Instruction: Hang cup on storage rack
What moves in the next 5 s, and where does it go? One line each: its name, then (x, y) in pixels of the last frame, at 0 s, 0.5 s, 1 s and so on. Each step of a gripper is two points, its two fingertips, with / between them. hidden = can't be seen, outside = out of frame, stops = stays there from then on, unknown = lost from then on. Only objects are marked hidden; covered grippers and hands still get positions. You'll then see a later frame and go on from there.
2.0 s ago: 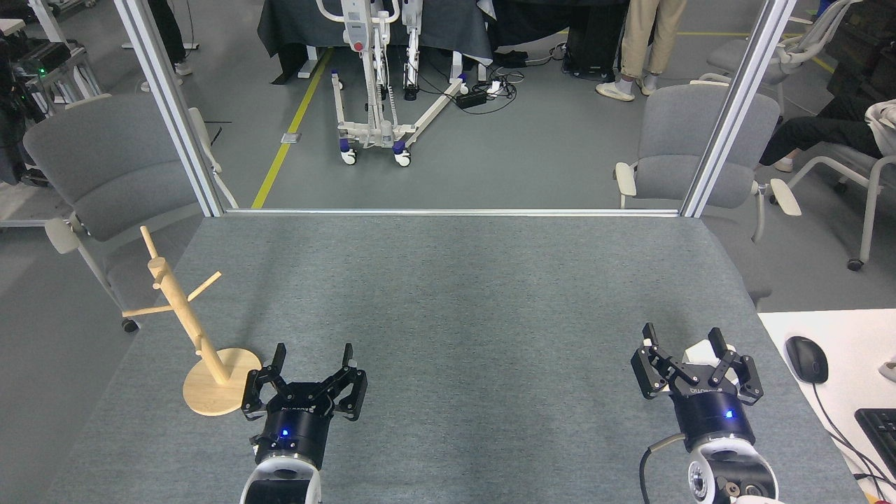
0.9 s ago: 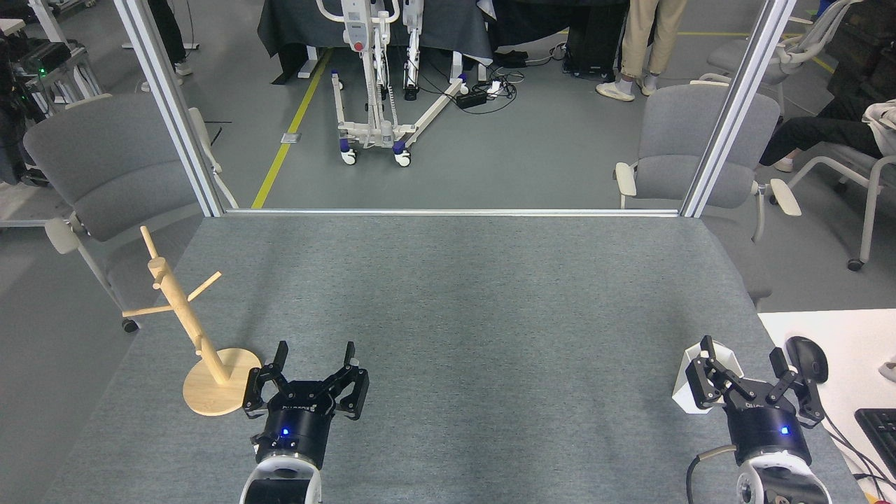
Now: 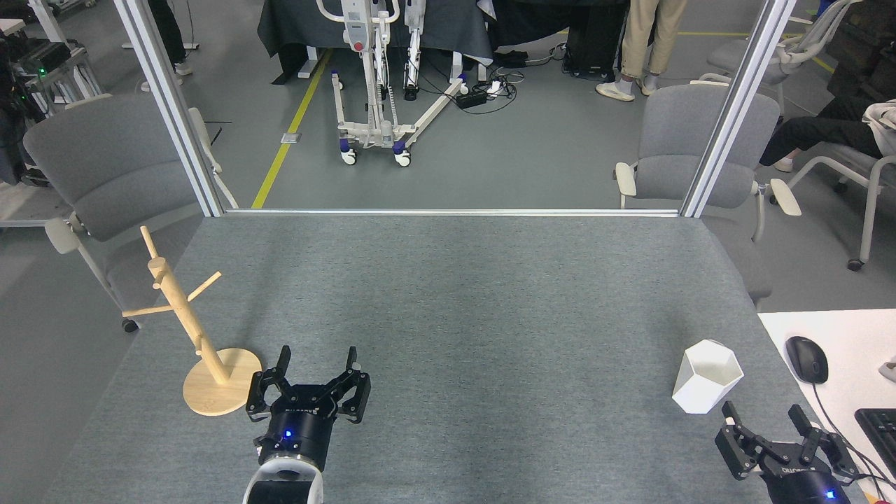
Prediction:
robot's right gripper: (793, 410)/(731, 408) (781, 404)/(721, 401) (767, 398)/(708, 397) (763, 391)/(705, 390) (763, 388)/(705, 386) (760, 389)/(702, 387) (753, 383)/(696, 380) (750, 378)/(694, 374) (739, 377)/(683, 375) (737, 379)/(681, 375) (734, 370)/(678, 365)

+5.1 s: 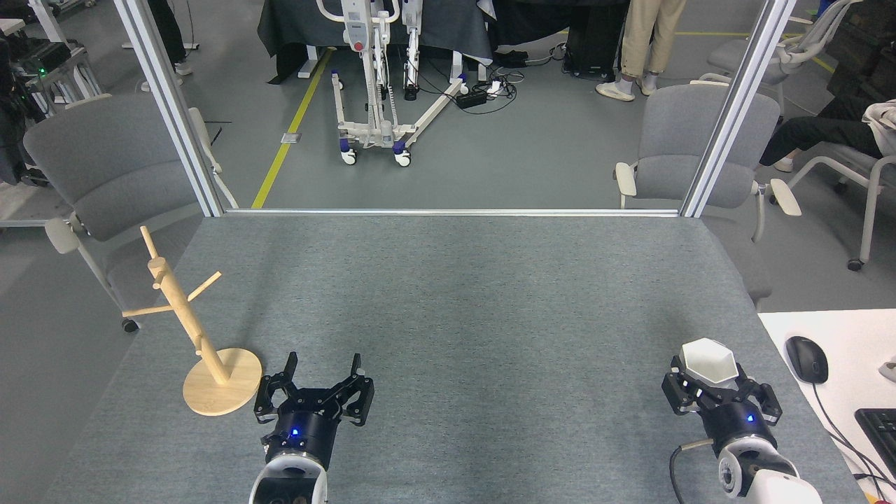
white hexagonal cup: (706, 374) (706, 374) (706, 374) (706, 374) (705, 374) (704, 372) (703, 370) (724, 341) (756, 286) (728, 253) (635, 234)
robot's left gripper: (299, 353)/(357, 354) (298, 352)/(356, 353) (297, 352)/(356, 353) (298, 352)/(356, 353) (298, 351)/(356, 353) (298, 352)/(356, 354) (298, 352)/(356, 353) (297, 344)/(356, 346) (334, 356)/(392, 366) (450, 371)/(505, 410) (494, 322)/(544, 367)
robot's right gripper: (734, 369)/(678, 364) (733, 366)/(678, 361) (735, 365)/(680, 360) (734, 365)/(680, 360) (733, 365)/(679, 360) (724, 358)/(682, 354) (711, 354)/(693, 353) (727, 334)/(710, 332) (776, 261)/(758, 259) (741, 228)/(728, 226) (639, 217)/(628, 215)

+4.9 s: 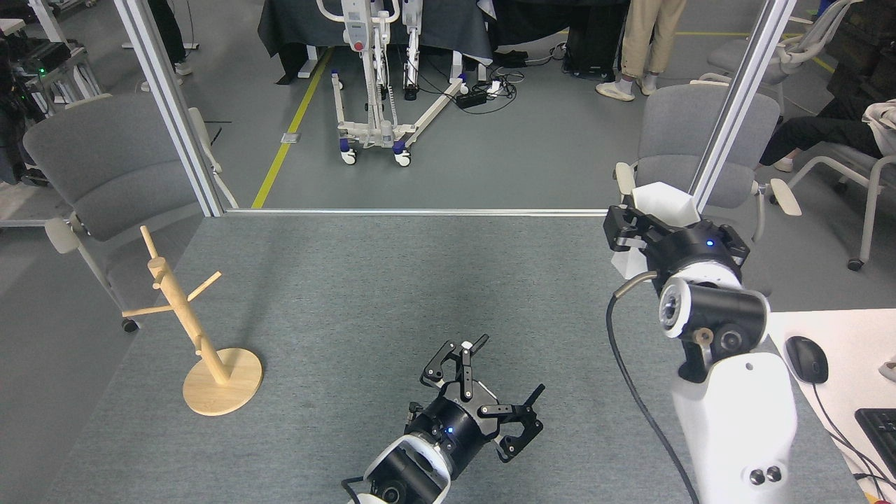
white hexagonal cup: (654, 228) (595, 252) (569, 270) stops
robot's left gripper: (493, 336)/(543, 381) (502, 286)/(550, 330) (508, 293)/(555, 334) (510, 280)/(558, 318) (528, 283)/(575, 323) (533, 281)/(581, 317) (545, 278)/(593, 314) (551, 273)/(593, 300) (566, 278)/(577, 285) (572, 283)/(572, 283) (570, 282)/(570, 282)
robot's right gripper: (658, 211)/(647, 209) (586, 245)/(575, 244) (578, 254)/(568, 253) (578, 257)/(567, 256) (578, 259)/(568, 258) (579, 259)/(569, 258) (575, 259)/(566, 257) (570, 258)/(561, 257) (569, 258)/(561, 257) (579, 262)/(552, 259) (598, 256)/(535, 249)

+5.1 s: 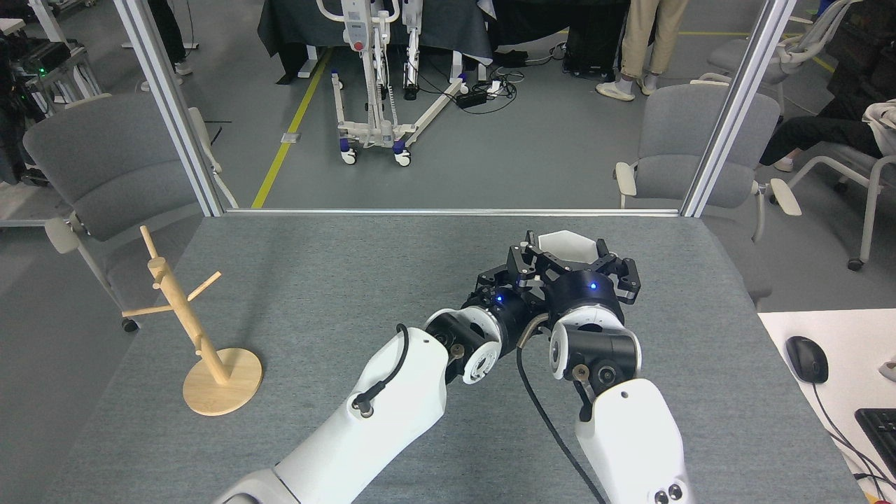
white hexagonal cup: (563, 272) (561, 276) (535, 310) (389, 315) (275, 360) (215, 395) (111, 388) (64, 369) (97, 351) (113, 346) (132, 347)
robot's left gripper: (569, 283)/(569, 283) (564, 291)/(564, 291) (546, 328)/(546, 328) (401, 325)/(401, 325) (294, 367)/(294, 367) (239, 400)/(239, 400) (127, 395)/(127, 395) (80, 360)/(80, 360) (121, 352)/(121, 352) (131, 345)/(131, 345) (150, 349)/(150, 349)
robot's right gripper: (600, 246)/(536, 239) (600, 223)/(537, 212) (760, 227)/(709, 192) (817, 327)/(757, 302) (778, 356)/(715, 342) (771, 352)/(708, 340) (771, 349)/(709, 340) (762, 352)/(702, 344) (769, 355)/(708, 347) (768, 357)/(707, 349) (766, 341)/(705, 333)

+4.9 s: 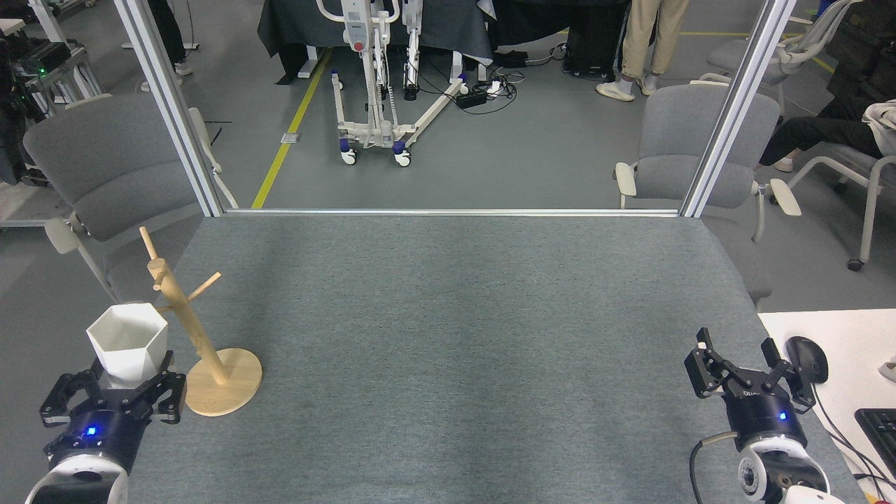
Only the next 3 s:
white hexagonal cup: (129, 347) (147, 346) (159, 348) stops
robot's left gripper: (145, 349)/(145, 349) (136, 349)/(180, 351) (135, 359)/(198, 361) (163, 378)/(224, 382) (223, 387)/(279, 394) (351, 336)/(405, 350) (384, 301)/(442, 313)
robot's right gripper: (766, 343)/(705, 335) (764, 345)/(704, 336) (762, 349)/(702, 341) (762, 355)/(702, 347) (742, 363)/(683, 360) (704, 323)/(646, 326) (702, 317)/(642, 315)

